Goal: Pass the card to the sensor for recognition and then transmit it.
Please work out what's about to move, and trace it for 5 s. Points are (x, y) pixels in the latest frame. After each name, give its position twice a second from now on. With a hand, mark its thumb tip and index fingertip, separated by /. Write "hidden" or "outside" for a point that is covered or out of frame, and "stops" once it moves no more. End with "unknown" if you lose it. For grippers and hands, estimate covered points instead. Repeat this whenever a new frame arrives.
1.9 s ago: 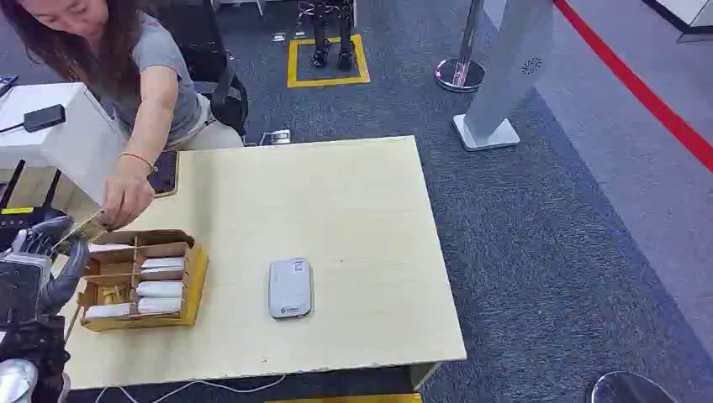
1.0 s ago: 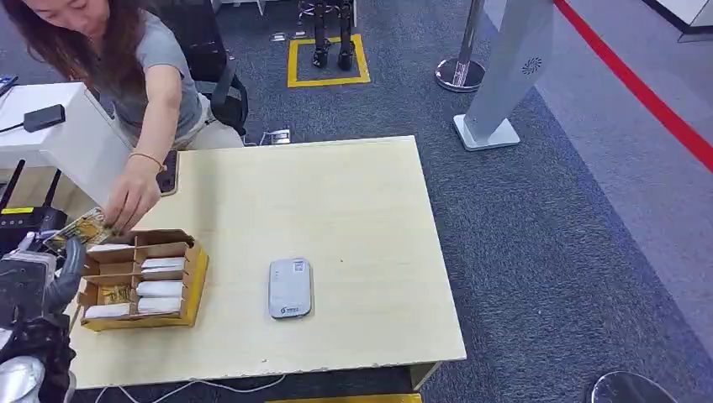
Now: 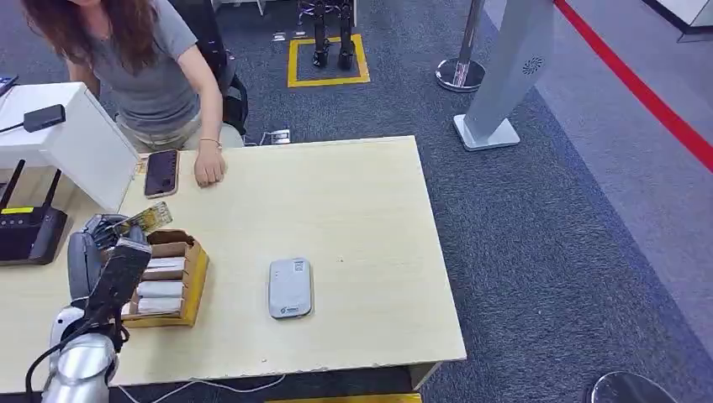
gold patterned card: (143, 220) (176, 224) (220, 229) (253, 242) (270, 254) (282, 264) (287, 269) (293, 275) (295, 275) (296, 266) (216, 209)
robot hand: (135, 228)/(125, 220) (177, 227)/(170, 219) (221, 233)/(220, 224) (254, 246)/(257, 236) (272, 258)/(277, 249) (283, 268)/(290, 259) (290, 275)/(297, 267) (297, 281)/(305, 275) (301, 281)/(309, 274) (302, 269)/(309, 260) (215, 213)/(212, 203)
human hand on the right: (197, 178)/(204, 185) (196, 177)/(203, 184) (196, 176)/(202, 184) (196, 176)/(202, 184) (196, 176)/(202, 184) (196, 176)/(202, 184) (197, 176)/(202, 184) (197, 176)/(203, 184) (169, 153)/(189, 174) (165, 148)/(185, 170) (188, 149)/(206, 174)

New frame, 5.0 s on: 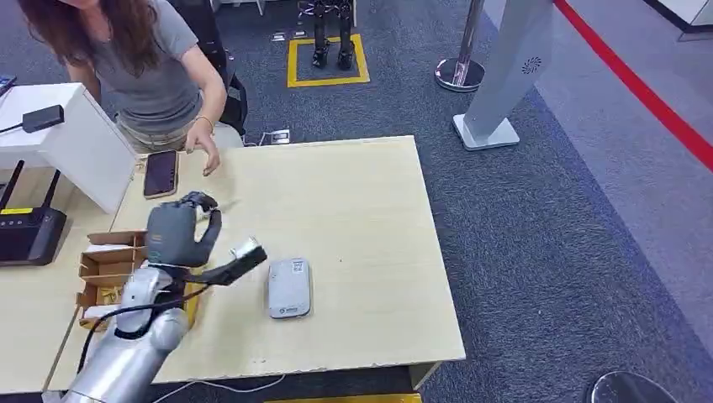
gold patterned card: (216, 209) (146, 189) (89, 171) (109, 162) (203, 159) stops
robot hand: (215, 213)/(212, 203) (141, 197)/(132, 186) (82, 184)/(66, 170) (86, 187)/(47, 161) (88, 210)/(15, 167) (68, 251)/(9, 206) (47, 293)/(3, 246) (29, 326)/(0, 278) (50, 331)/(11, 265) (101, 319)/(77, 254) (111, 327)/(94, 259)
human hand on the right: (188, 149)/(206, 174) (142, 156)/(150, 173) (105, 159)/(106, 170) (125, 148)/(129, 159) (200, 141)/(207, 149) (182, 140)/(187, 151) (164, 139)/(168, 154) (160, 139)/(164, 157) (154, 139)/(158, 158) (164, 140)/(172, 161) (154, 140)/(158, 161)

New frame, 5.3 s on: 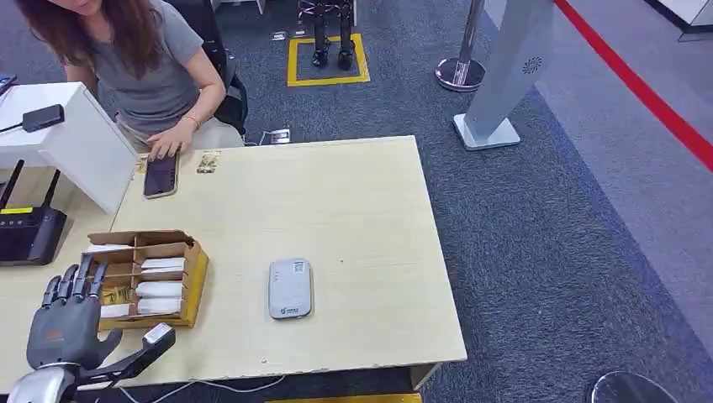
robot hand: (117, 332)/(104, 262) (102, 335)/(95, 265) (114, 337)/(111, 268) (126, 340)/(128, 271) (138, 341)/(144, 273) (151, 336)/(159, 269) (164, 332)/(173, 266) (168, 333)/(176, 267) (168, 336)/(175, 271) (165, 335)/(169, 268) (159, 334)/(159, 267)
human hand on the right: (148, 140)/(150, 160) (156, 141)/(162, 160) stops

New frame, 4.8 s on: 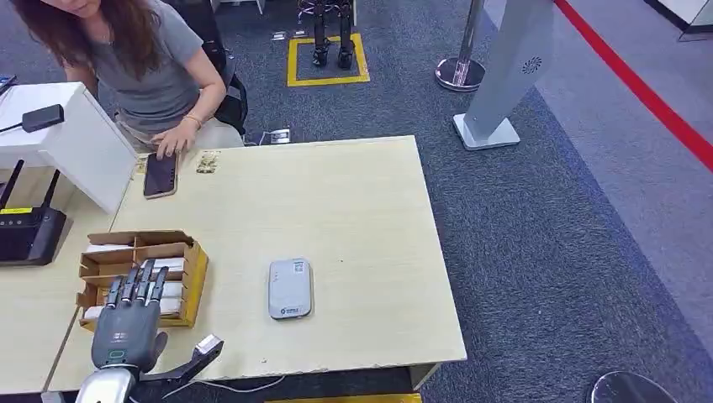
gold patterned card: hidden hidden hidden hidden hidden (158, 302) (164, 300) (177, 275) (157, 195) (107, 124) (99, 133)
yellow cardboard box with dividers: (143, 279) (143, 279) (143, 279) (143, 279) (143, 279) (143, 279) (144, 277) (153, 272) (160, 269) stops
robot hand: (164, 334)/(165, 267) (153, 333)/(150, 266) (145, 332)/(137, 265) (145, 327)/(139, 264) (146, 323)/(140, 263) (143, 308)/(143, 286) (154, 305)/(157, 292) (169, 279)/(169, 267) (148, 200)/(144, 188) (96, 133)/(92, 120) (83, 141)/(83, 128)
human hand on the right: (153, 140)/(159, 158) (157, 139)/(164, 157) (155, 140)/(162, 161) (158, 140)/(166, 161) (162, 140)/(171, 161) (159, 138)/(166, 158) (155, 138)/(161, 156) (151, 139)/(155, 158) (154, 121)/(148, 157) (134, 103)/(120, 142) (105, 123)/(104, 133)

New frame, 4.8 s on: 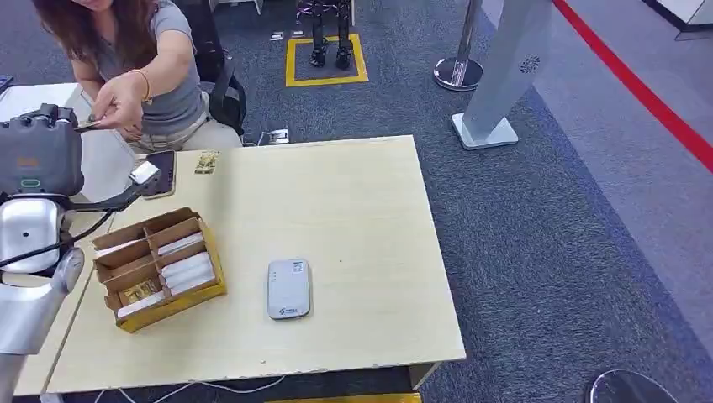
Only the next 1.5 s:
gold patterned card: (89, 126) (115, 145) (142, 146) (183, 151)
robot hand: (74, 134)/(72, 120) (98, 151)/(98, 139) (125, 169)/(119, 122) (157, 191)/(109, 111)
human hand on the right: (97, 115)/(94, 126) (118, 135)/(120, 145) (143, 138)/(144, 147) (184, 144)/(185, 154)
human hand on the left: (140, 130)/(137, 139) (147, 134)/(144, 146) (156, 139)/(158, 154) (162, 132)/(161, 151)

